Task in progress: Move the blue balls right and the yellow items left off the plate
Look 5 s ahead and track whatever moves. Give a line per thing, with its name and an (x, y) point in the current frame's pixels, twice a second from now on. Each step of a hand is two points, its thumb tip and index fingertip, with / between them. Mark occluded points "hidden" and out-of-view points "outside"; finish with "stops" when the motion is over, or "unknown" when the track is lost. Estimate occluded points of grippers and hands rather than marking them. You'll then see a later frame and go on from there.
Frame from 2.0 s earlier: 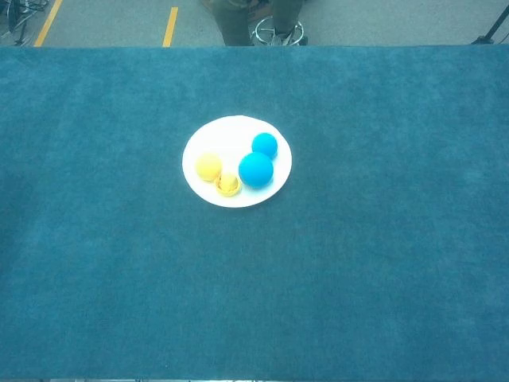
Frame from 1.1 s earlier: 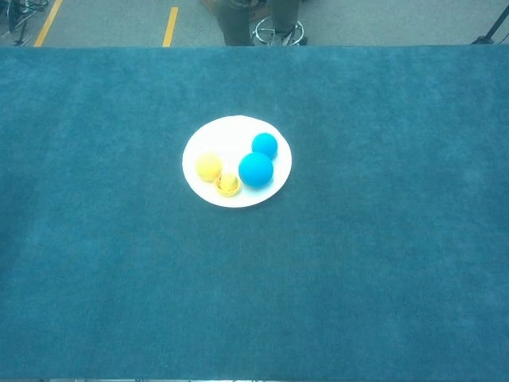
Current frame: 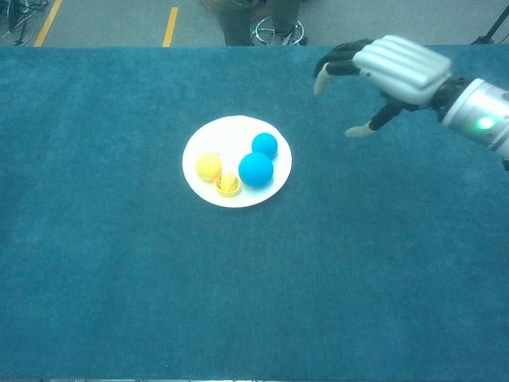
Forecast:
large blue ball: (256, 169) (256, 169) (256, 169) (256, 169) (256, 169) (256, 169) (263, 173) (266, 162) (311, 159) (373, 205) (379, 219)
right robot hand: (346, 134)/(317, 94) (306, 159)/(274, 127) (290, 170)/(257, 140) (286, 173)/(250, 146) (278, 174)/(237, 142) (272, 181)/(229, 148) (277, 188)/(247, 163) (280, 178)/(250, 153) (323, 178)/(291, 147) (385, 224)/(353, 192) (393, 237)/(359, 206)

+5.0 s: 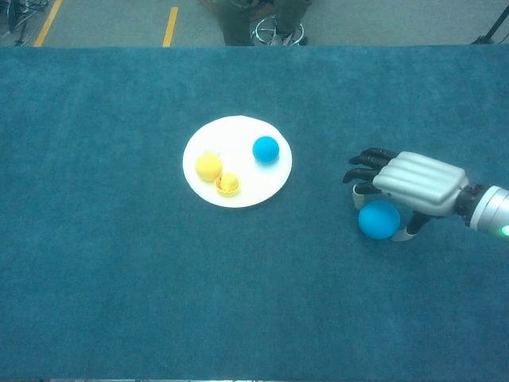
large blue ball: (379, 220) (372, 211) (372, 208) (378, 211) stops
right robot hand: (393, 238)/(360, 208) (398, 223)/(347, 175) (395, 190)/(338, 127) (351, 158)/(308, 108) (300, 152)/(262, 112) (290, 162)/(254, 127) (284, 164)/(255, 135) (280, 165)/(261, 141) (280, 166)/(263, 144) (280, 166)/(258, 141) (278, 167)/(249, 138)

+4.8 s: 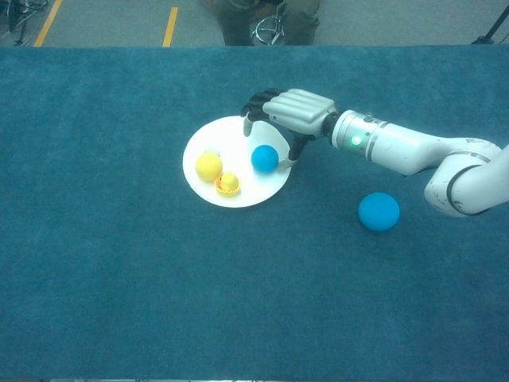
large blue ball: (379, 212) (379, 212) (379, 212) (379, 212) (379, 212) (381, 217) (384, 223) stops
small blue ball: (265, 158) (266, 157) (267, 157) (277, 150) (320, 152) (370, 178) (374, 184) (370, 180) stops
right robot hand: (278, 166)/(247, 135) (277, 169)/(253, 142) (276, 171)/(257, 146) (285, 166)/(266, 139) (329, 168)/(309, 140) (380, 193)/(359, 166) (384, 199)/(365, 172) (385, 193)/(359, 159) (402, 149)/(376, 100) (463, 74)/(452, 17) outside
left robot hand: outside outside outside outside outside outside outside outside outside (74, 188)/(94, 142) (125, 185)/(142, 145)

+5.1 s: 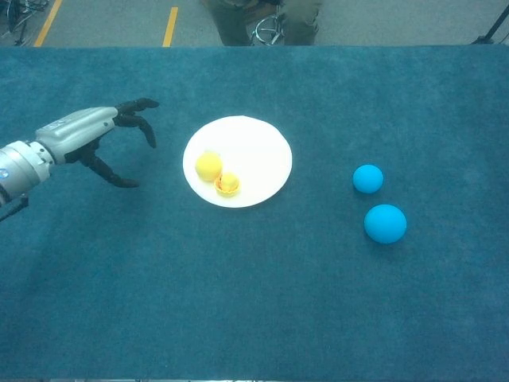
yellow ball: (208, 166) (208, 166) (208, 166) (208, 166) (208, 167) (207, 169) (208, 172) (212, 169) (186, 155) (140, 149) (113, 158)
small pale cylinder: (212, 154) (212, 154) (212, 154) (212, 154) (212, 154) hidden hidden hidden hidden (210, 180) (209, 178)
left robot hand: (138, 185)/(154, 146) (166, 175)/(181, 138) (187, 176)/(200, 141) (195, 178)/(207, 146) (202, 183)/(214, 151) (204, 184)/(213, 155) (207, 187)/(216, 158) (211, 184)/(220, 155) (186, 170)/(194, 140) (140, 163)/(146, 135) (115, 172)/(119, 144)

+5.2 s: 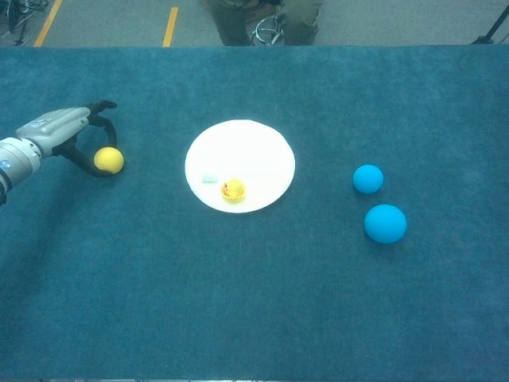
left robot hand: (111, 174)/(114, 146) (118, 169)/(130, 135) (146, 170)/(164, 129) (185, 190)/(208, 151) (215, 198)/(237, 161) (216, 205)/(238, 171) (219, 208)/(240, 176) (221, 210)/(241, 180) (220, 207)/(243, 178) (227, 201)/(250, 172) (225, 199)/(248, 172)

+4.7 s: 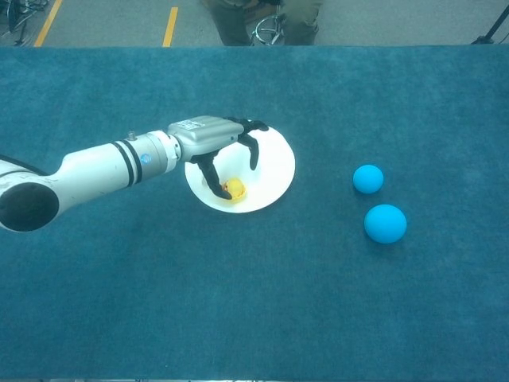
yellow toy duck: (234, 190) (233, 189) (233, 190) (231, 189) (223, 181) (197, 165) (169, 147) (143, 138) (128, 138) (125, 142) (126, 142)
small pale cylinder: (209, 181) (210, 177) (209, 177) (210, 177) (212, 174) (216, 160) (219, 153) (218, 154) (214, 159) stops
left robot hand: (231, 197)/(253, 169) (222, 201)/(244, 174) (222, 203)/(242, 178) (222, 203)/(240, 179) (217, 196)/(233, 171) (192, 180)/(207, 154) (165, 161)/(177, 135) (139, 152)/(150, 126) (123, 151)/(135, 127) (120, 151)/(136, 125) (135, 135)/(152, 100)

